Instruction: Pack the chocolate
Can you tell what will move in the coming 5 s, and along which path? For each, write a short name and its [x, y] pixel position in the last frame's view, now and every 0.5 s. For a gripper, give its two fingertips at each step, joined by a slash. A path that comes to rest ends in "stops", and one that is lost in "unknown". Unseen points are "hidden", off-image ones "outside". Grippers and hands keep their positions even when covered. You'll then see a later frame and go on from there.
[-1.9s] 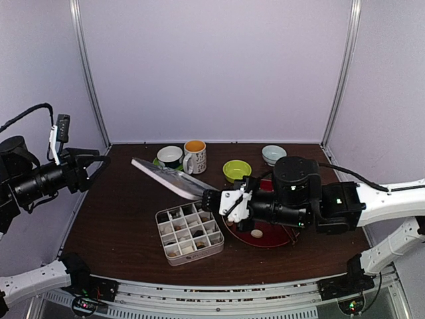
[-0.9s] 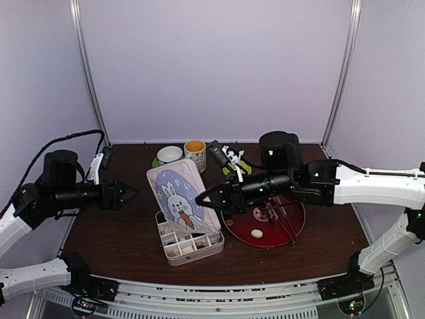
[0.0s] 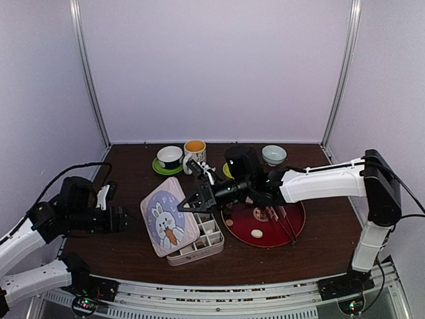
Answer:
pink tin lid with bunny picture: [169, 217] [175, 215] [180, 222] [183, 223] [186, 225] [187, 226] stops
robot's left gripper: [126, 223]/[140, 220] [143, 230]/[153, 228] [147, 224]/[156, 223] [146, 232]/[154, 231] [153, 242]/[158, 240] [159, 240]/[162, 238] [160, 239]/[163, 238] [160, 239]/[163, 238] [155, 238]/[161, 236] stops
robot's right gripper: [178, 208]/[179, 209] [189, 201]/[189, 201] [195, 214]/[195, 215] [197, 212]/[198, 213] [203, 214]/[205, 215] [204, 213]/[207, 215] [205, 212]/[211, 214] [211, 200]/[219, 202] [222, 182]/[231, 183] [230, 167]/[251, 163] [241, 168]/[261, 167]

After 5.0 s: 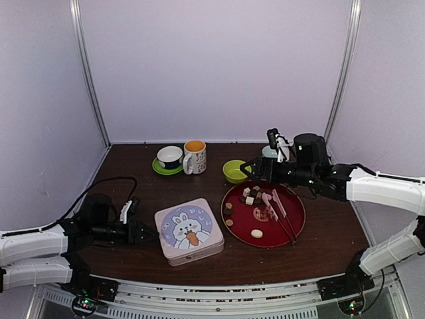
robot's left gripper: [152, 236]/[159, 235] [152, 237]/[158, 236] [153, 236]/[158, 235] [154, 236]/[158, 234] [154, 234]/[157, 233] [157, 242]/[160, 240] [163, 240]/[164, 239] [165, 237]/[166, 236] [165, 236]/[166, 235] [165, 235]/[166, 234] [164, 232]/[166, 231]
robot's right gripper: [241, 168]/[260, 167] [253, 161]/[269, 164] [254, 165]/[270, 165] [229, 210]/[246, 205] [219, 223]/[236, 218] [212, 223]/[227, 219] [207, 231]/[220, 228] [210, 233]/[225, 231] [211, 237]/[224, 236] [214, 243]/[223, 243] [215, 247]/[221, 249]

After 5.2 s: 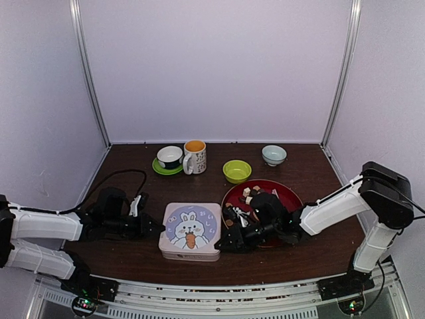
robot's left gripper: [163, 230]/[165, 229] [163, 227]/[165, 227] [162, 226]/[165, 226] [155, 232]/[166, 230] [147, 233]/[157, 232] [159, 248]/[169, 251] [173, 256]/[182, 258] [178, 258]/[185, 258] [175, 253]/[180, 253] [163, 248]/[168, 247] [159, 245]/[164, 244]
robot's right gripper: [214, 249]/[219, 250] [213, 252]/[215, 253] [212, 253]/[216, 254] [218, 244]/[225, 245] [223, 224]/[233, 225] [214, 199]/[226, 199] [204, 192]/[221, 191] [202, 203]/[216, 203] [203, 211]/[214, 211] [211, 227]/[221, 228] [214, 244]/[224, 244]

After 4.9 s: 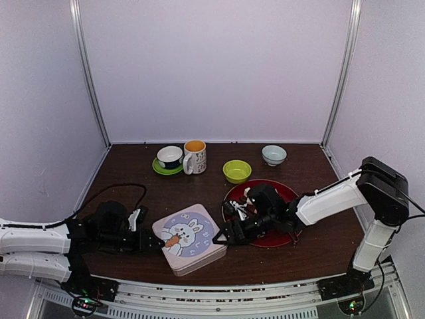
robot's left gripper: [159, 245]/[164, 244] [155, 247]/[161, 246] [155, 251]/[162, 249] [159, 245]/[163, 243] [165, 243]/[167, 242] [167, 239]/[169, 238] [165, 236]/[167, 234] [156, 229]/[158, 228] [155, 220]/[160, 218] [159, 220]/[165, 218] [159, 218]/[165, 216]
robot's right gripper: [213, 243]/[223, 243] [215, 241]/[228, 241] [218, 240]/[229, 240] [219, 242]/[229, 242] [222, 243]/[229, 244] [226, 243]/[229, 245] [223, 244]/[226, 245] [215, 265]/[221, 265] [225, 216]/[233, 218] [216, 213]/[222, 215] [218, 212]/[222, 213]

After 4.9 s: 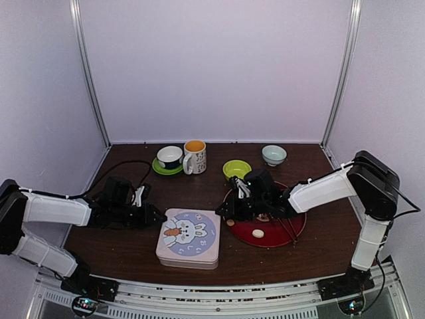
robot's left gripper: [161, 220]/[166, 218] [160, 205]/[162, 204] [169, 208]/[169, 208] [169, 211]/[169, 211] [170, 219]/[170, 219] [167, 226]/[167, 226] [164, 238]/[164, 238] [167, 238]/[167, 238] [166, 251]/[166, 251] [163, 242]/[163, 242] [172, 248]/[172, 248]
robot's right gripper: [216, 212]/[220, 213] [224, 205]/[225, 205] [218, 209]/[218, 209] [216, 218]/[216, 218] [211, 235]/[211, 235] [215, 237]/[215, 237] [215, 248]/[215, 248] [211, 256]/[211, 256] [210, 260]/[210, 260] [188, 260]/[188, 260] [196, 267]/[196, 267]

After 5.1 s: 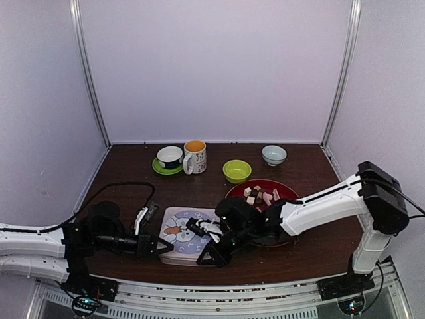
robot's left gripper: [173, 248]/[173, 248] [184, 250]/[184, 250] [179, 246]/[179, 246] [172, 251]/[172, 251] [175, 252]/[175, 252] [165, 238]/[165, 238] [134, 193]/[134, 193] [102, 179]/[124, 176] [88, 173]/[111, 174] stops
robot's right gripper: [198, 263]/[198, 263] [192, 202]/[192, 202] [201, 188]/[201, 188] [198, 189]/[198, 189] [191, 205]/[191, 205] [203, 186]/[203, 186] [260, 167]/[260, 167] [292, 163]/[316, 160] [320, 170]/[344, 173] [317, 174]/[341, 174] [320, 168]/[343, 169]

